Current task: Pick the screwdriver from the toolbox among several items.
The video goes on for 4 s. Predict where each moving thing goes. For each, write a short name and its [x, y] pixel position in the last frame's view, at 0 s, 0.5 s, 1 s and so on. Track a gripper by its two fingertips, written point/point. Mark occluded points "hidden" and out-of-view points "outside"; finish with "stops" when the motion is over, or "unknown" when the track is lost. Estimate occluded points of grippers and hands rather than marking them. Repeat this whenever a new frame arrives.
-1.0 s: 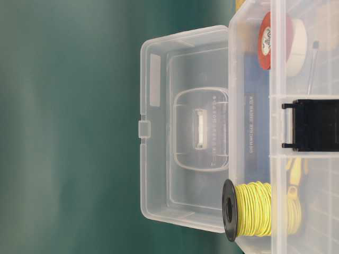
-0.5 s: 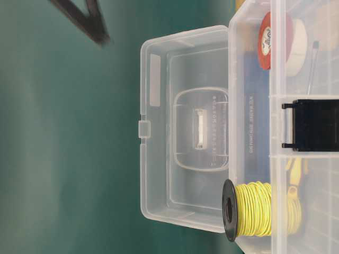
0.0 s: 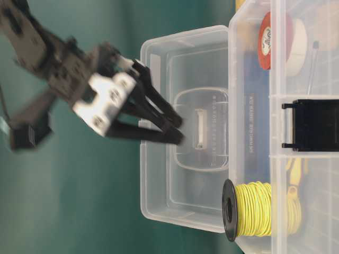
yellow and black screwdriver: [300, 140] [300, 140] [281, 132] [243, 122] [196, 123] [337, 169] hidden hidden hidden
black robot gripper: [182, 140]/[181, 122] [280, 167]/[275, 147] [281, 164]/[276, 148] [243, 153]/[240, 141] [167, 142]/[165, 132] outside outside outside [128, 88]/[131, 81]

